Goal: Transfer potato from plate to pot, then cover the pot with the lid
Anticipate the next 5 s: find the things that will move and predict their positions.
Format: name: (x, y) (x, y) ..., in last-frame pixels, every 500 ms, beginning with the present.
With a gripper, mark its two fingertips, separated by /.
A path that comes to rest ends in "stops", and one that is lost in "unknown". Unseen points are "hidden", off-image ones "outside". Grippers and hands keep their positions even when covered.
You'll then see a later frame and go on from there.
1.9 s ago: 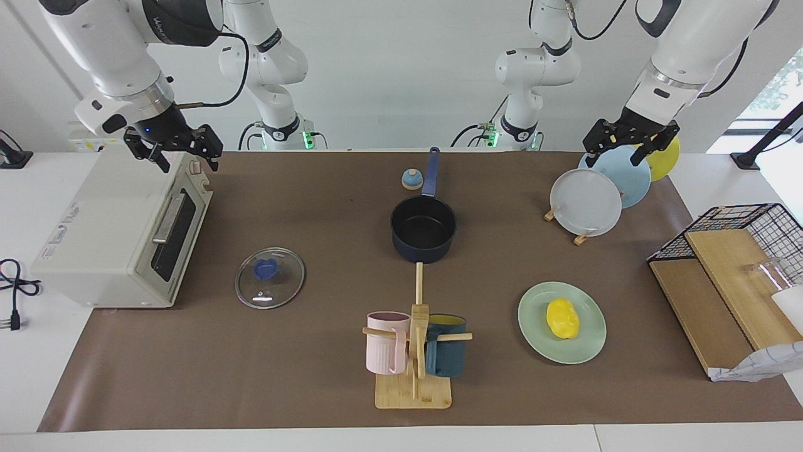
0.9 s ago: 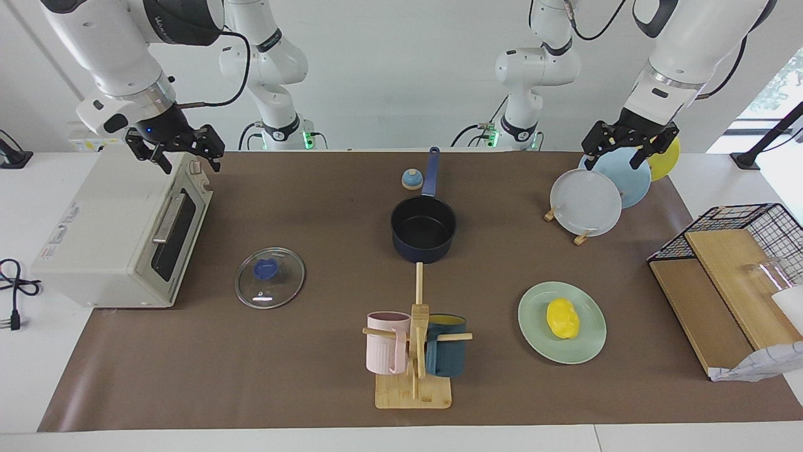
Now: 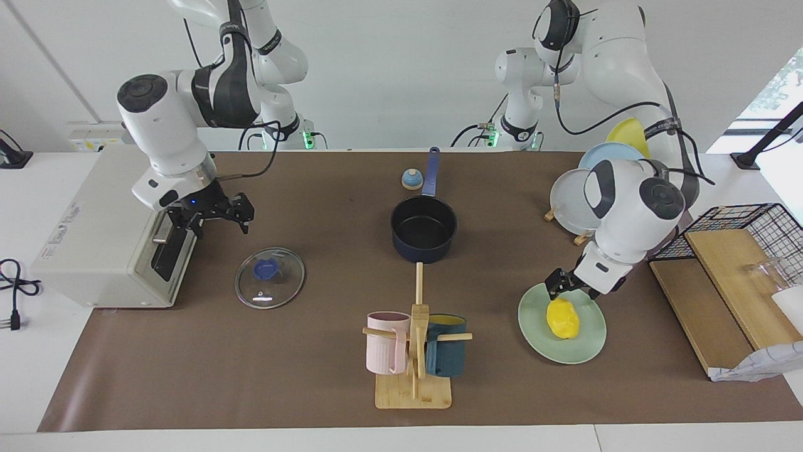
yellow potato: (562, 318) (562, 318) (562, 318) (564, 320) (564, 309) (509, 218) (418, 200) (417, 212) (416, 219) (415, 222) (415, 229)
glass lid with blue knob: (270, 277) (270, 277) (270, 277) (270, 277) (270, 277) (270, 277) (267, 270) (261, 251) (270, 242) (285, 244) (293, 241)
robot's left gripper: (554, 296)/(591, 295) (553, 316)/(591, 316) (544, 320)/(581, 320) (545, 320)/(576, 320) (557, 315)/(582, 314) (493, 220)/(519, 218) (402, 204)/(424, 203) (404, 217)/(426, 216) (401, 224)/(422, 223) (401, 222)/(429, 222) (412, 215)/(445, 214)
robot's right gripper: (203, 236)/(244, 231) (234, 265)/(273, 258) (242, 277)/(279, 271) (245, 280)/(282, 273) (247, 277)/(283, 270) (254, 277)/(279, 272) (250, 270)/(276, 265) (242, 243)/(270, 236) (254, 238)/(282, 231) (269, 244)/(297, 237) (276, 240)/(304, 234)

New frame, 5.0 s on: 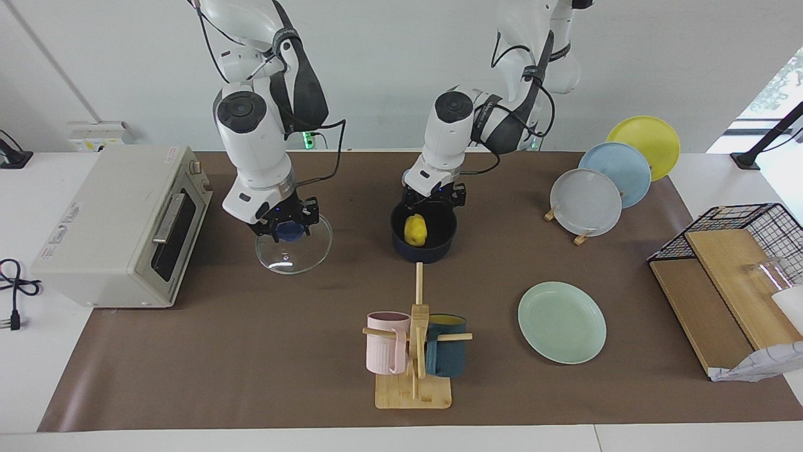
glass lid with blue knob: (294, 241) (343, 233) (406, 224) (420, 227) (422, 226) stops
robot's left gripper: (413, 214)/(446, 213) (486, 201)/(524, 199) (590, 196)/(631, 195) (598, 177)/(640, 175) (591, 172)/(633, 171) (599, 168)/(643, 166) stops
robot's right gripper: (278, 239)/(306, 233) (327, 230)/(354, 226) (401, 219)/(426, 216) (409, 224)/(434, 223) (410, 221)/(435, 221) (410, 219)/(435, 219) (414, 216)/(438, 217) (414, 215)/(438, 216) (414, 215)/(438, 216) (402, 217)/(436, 219) (342, 214)/(383, 216)

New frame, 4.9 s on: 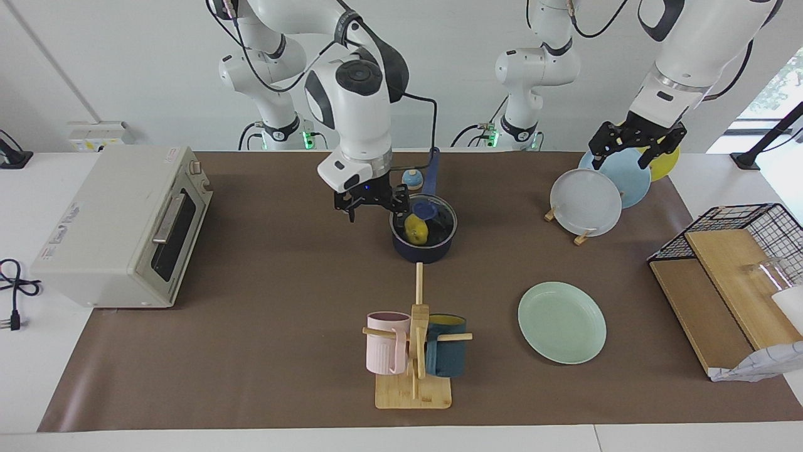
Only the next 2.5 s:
robot's right gripper: (354, 220)/(393, 222) (265, 200)/(309, 200) (201, 172)/(247, 171) (169, 171)/(215, 170) stops

